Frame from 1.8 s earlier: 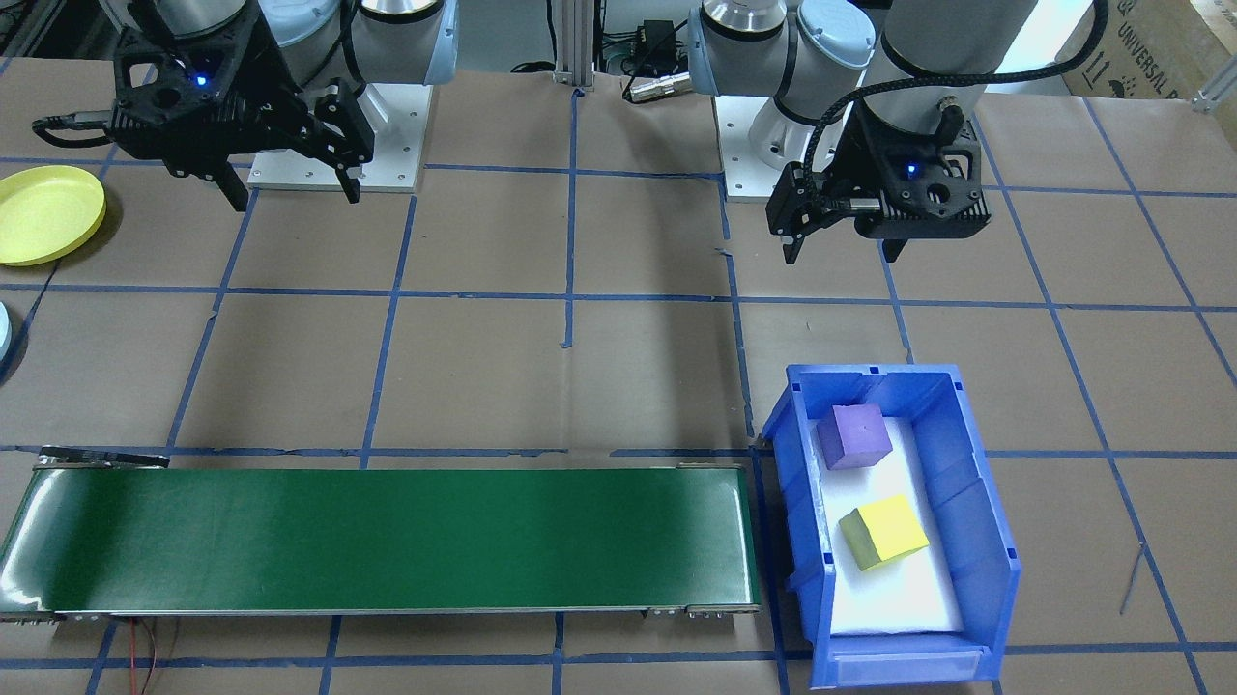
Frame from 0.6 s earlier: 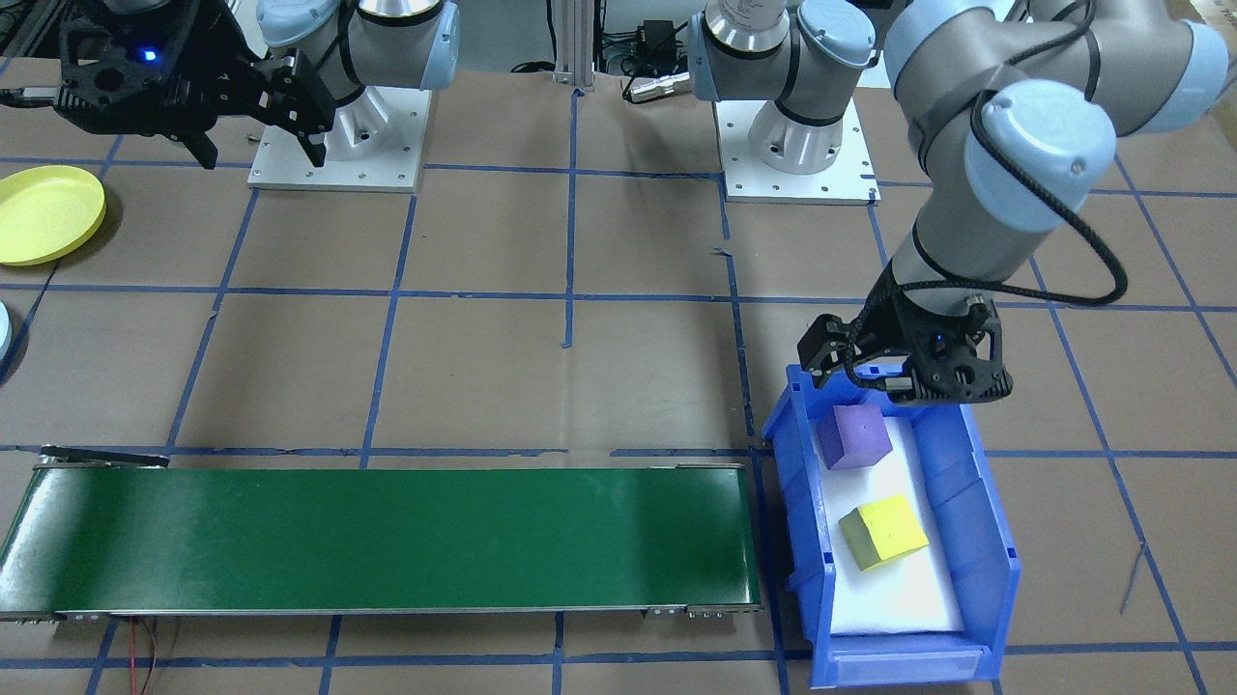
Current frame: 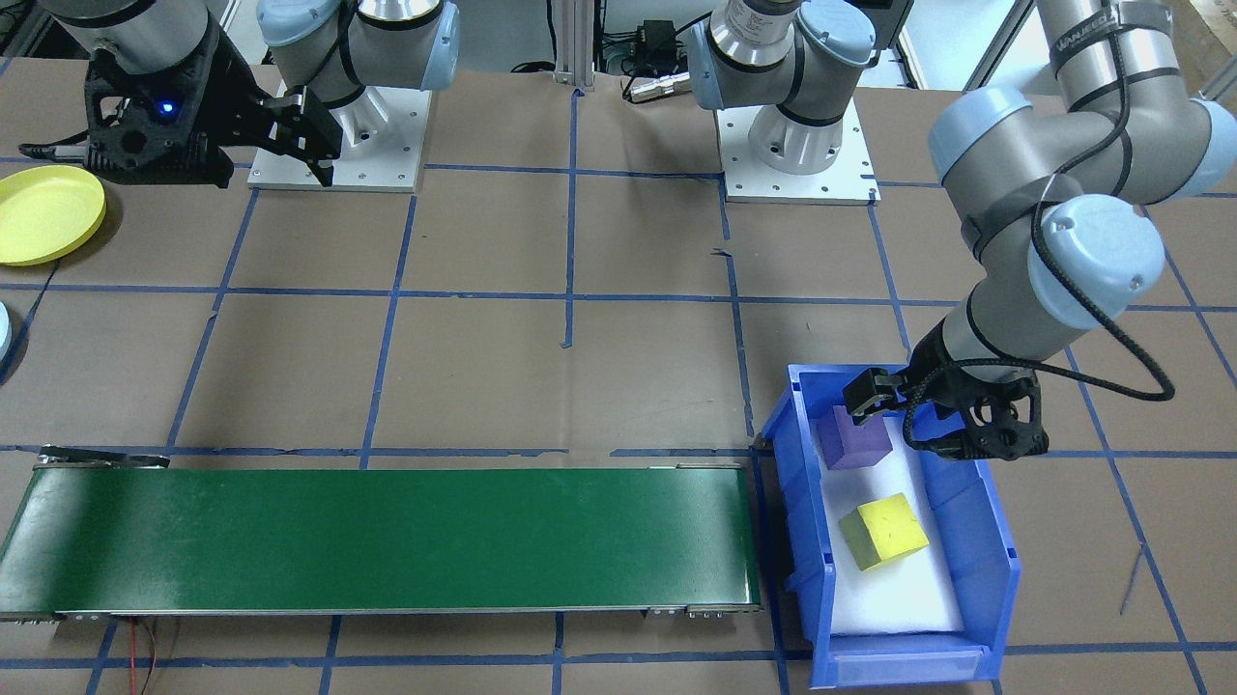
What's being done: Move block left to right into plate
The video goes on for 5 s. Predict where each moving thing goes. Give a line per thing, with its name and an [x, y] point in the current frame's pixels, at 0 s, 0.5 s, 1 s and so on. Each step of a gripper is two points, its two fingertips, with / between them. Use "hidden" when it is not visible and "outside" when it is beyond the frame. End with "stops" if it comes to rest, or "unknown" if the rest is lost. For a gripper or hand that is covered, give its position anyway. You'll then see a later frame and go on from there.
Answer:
purple block: [852, 436] [852, 436] [852, 436] [854, 394] [820, 413] [769, 466] [718, 520] [692, 528] [669, 530] [645, 533] [614, 533]
left gripper: [220, 185]/[329, 185] [217, 188]/[325, 189] [213, 191]/[322, 192] [213, 183]/[318, 193] [208, 197]/[313, 211] [202, 224]/[308, 237] [196, 250]/[302, 264] [192, 251]/[298, 266] [189, 249]/[295, 265] [179, 255]/[285, 272] [127, 315]/[235, 329]
right gripper: [852, 423]/[935, 450] [838, 435]/[916, 459] [825, 447]/[897, 467] [830, 402]/[896, 411] [796, 419]/[860, 425] [742, 474]/[805, 483] [688, 529]/[749, 541] [707, 506]/[781, 516] [734, 474]/[821, 483] [762, 451]/[860, 459] [794, 485]/[886, 501]

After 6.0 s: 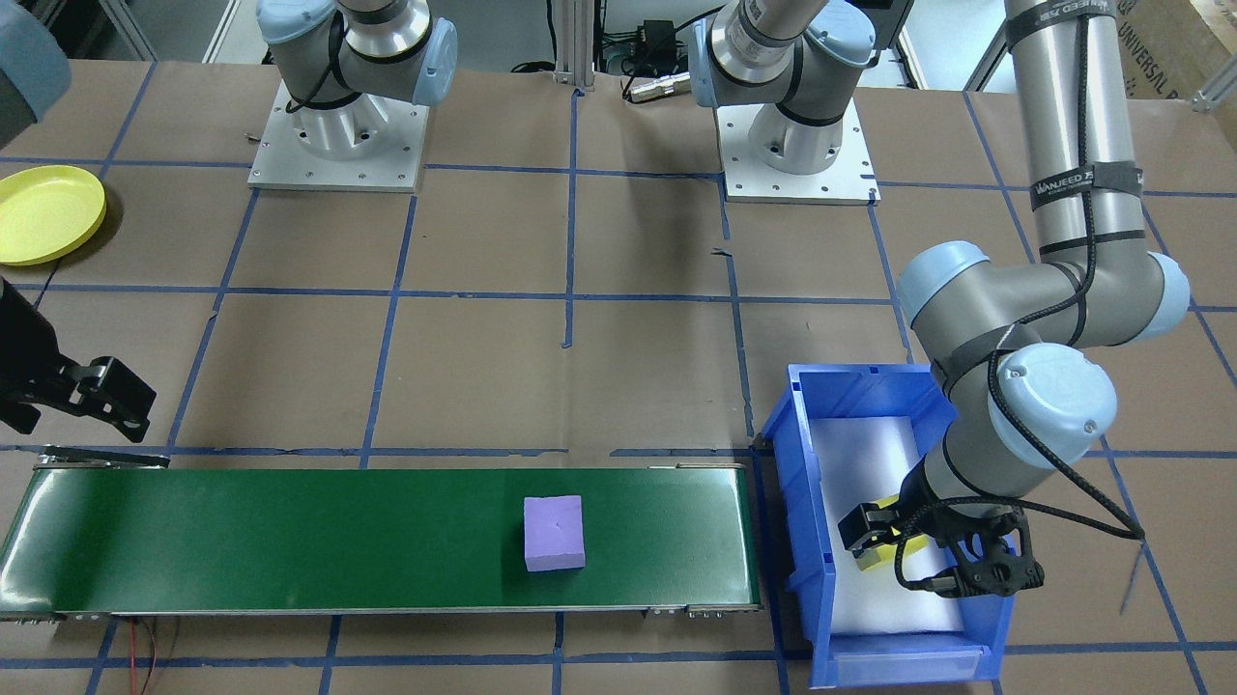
purple block: [553, 533] [523, 534] [492, 535] [461, 535] [430, 535] [399, 535] [367, 535] [334, 535] [302, 535] [269, 535] [236, 537]
yellow block: [883, 531] [887, 532] [872, 530] [823, 522] [773, 515] [734, 532] [698, 550] [666, 549] [635, 549] [604, 548] [572, 548]
left gripper: [27, 430]/[139, 438] [36, 480]/[146, 477] [52, 517]/[158, 505] [81, 526]/[181, 513] [110, 535]/[203, 522] [133, 536]/[221, 523] [151, 535]/[234, 523] stops
right gripper: [854, 552]/[935, 581] [855, 542]/[931, 569] [839, 530]/[910, 554] [788, 516]/[858, 533] [737, 502]/[806, 511] [697, 520]/[765, 533] [673, 522]/[741, 540] [706, 431]/[786, 437] [740, 340]/[831, 335] [763, 285]/[862, 275] [773, 284]/[872, 276]

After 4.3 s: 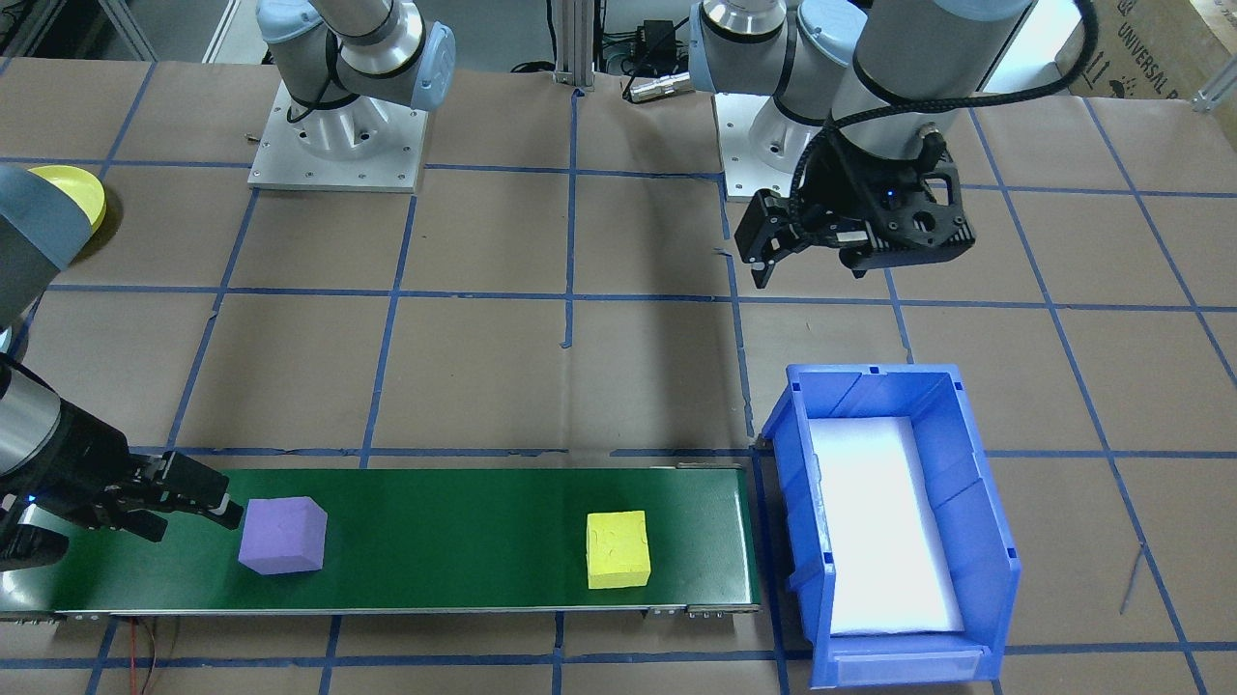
purple block: [282, 535] [250, 536] [217, 538] [182, 542] [158, 546] hidden hidden hidden hidden hidden hidden
yellow block: [617, 548] [585, 548] [553, 548] [520, 549] [486, 550] [453, 550] [421, 550] [387, 550] [354, 550] [320, 550] [285, 550]
left gripper: [155, 537]/[238, 525] [154, 538]/[235, 524] [153, 540]/[233, 524] [133, 541]/[212, 528] [110, 543]/[188, 535] outside outside outside outside outside [50, 531]/[145, 508]
right gripper: [760, 286]/[858, 274] [769, 284]/[868, 276] [778, 283]/[878, 277] stops

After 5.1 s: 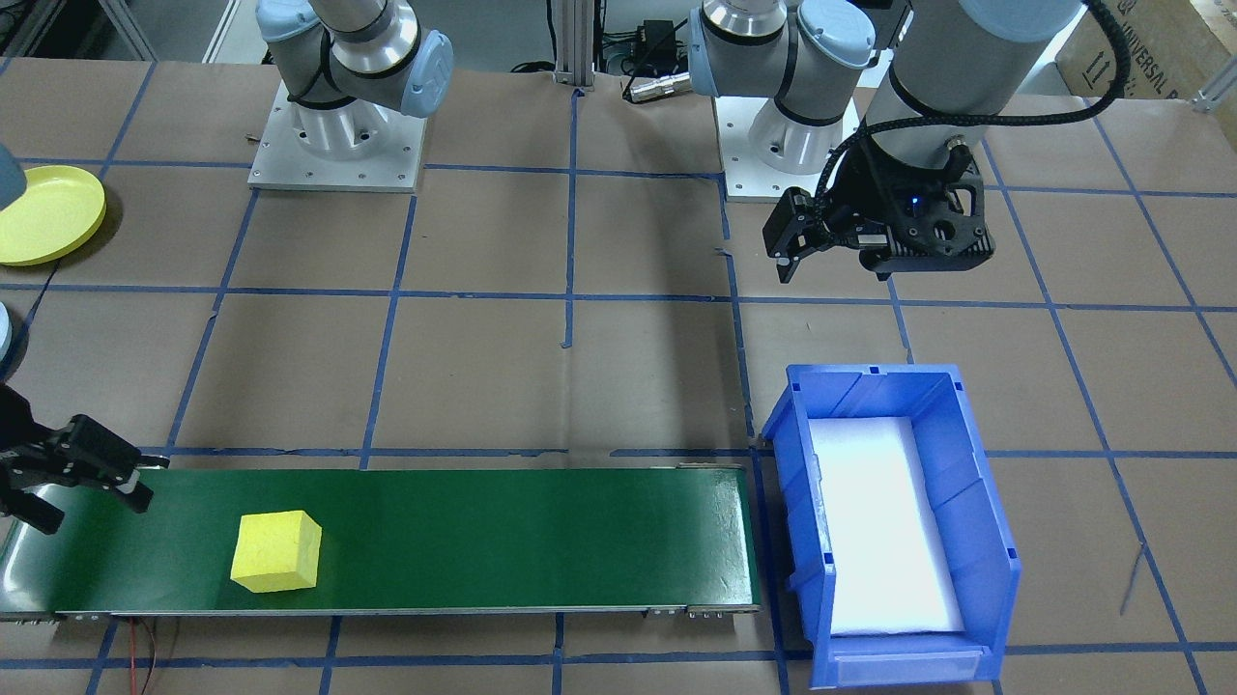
yellow block: [276, 550] [240, 552] [203, 554] [141, 457] [71, 334] [2, 212] [2, 177] [17, 184] [33, 194] [43, 201] [43, 201]
left gripper: [50, 531]/[145, 508] [92, 549]/[187, 535] [134, 567]/[229, 562] [103, 473]/[173, 470] [51, 348]/[90, 346] [0, 224]/[8, 223] [0, 190]/[9, 187] outside outside outside outside

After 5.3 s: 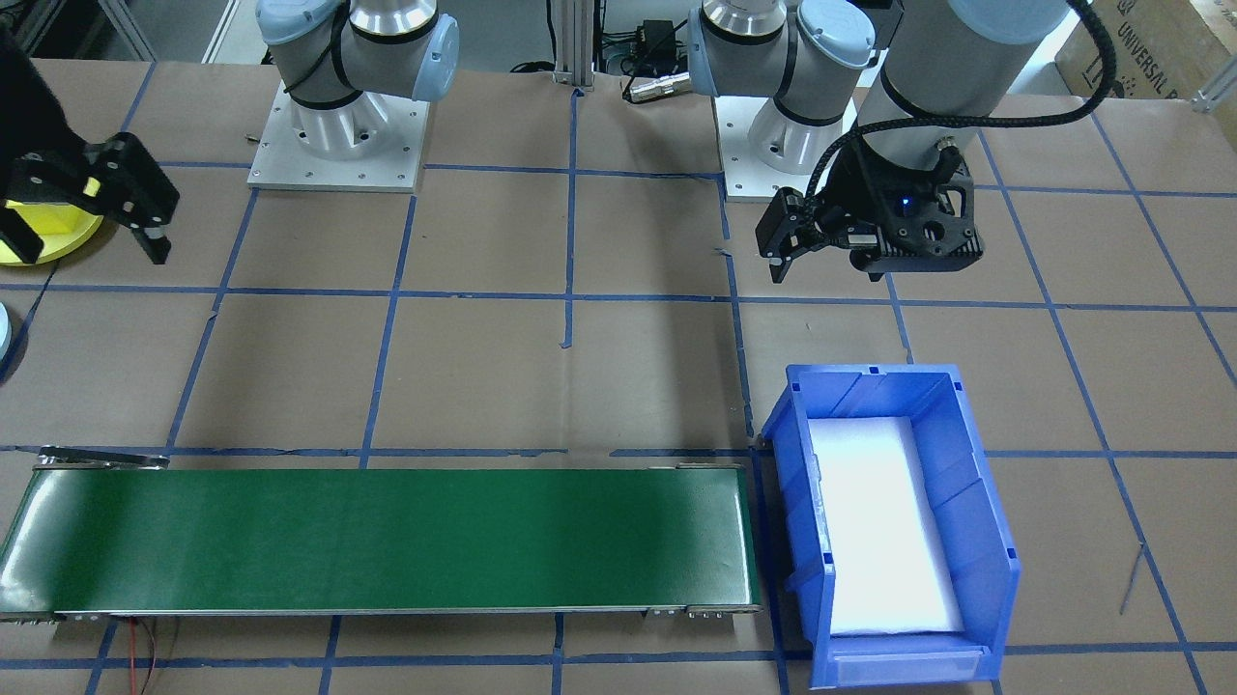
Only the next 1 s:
left gripper: [31, 261]/[160, 261] [152, 277]/[272, 277] [232, 288]/[346, 288]

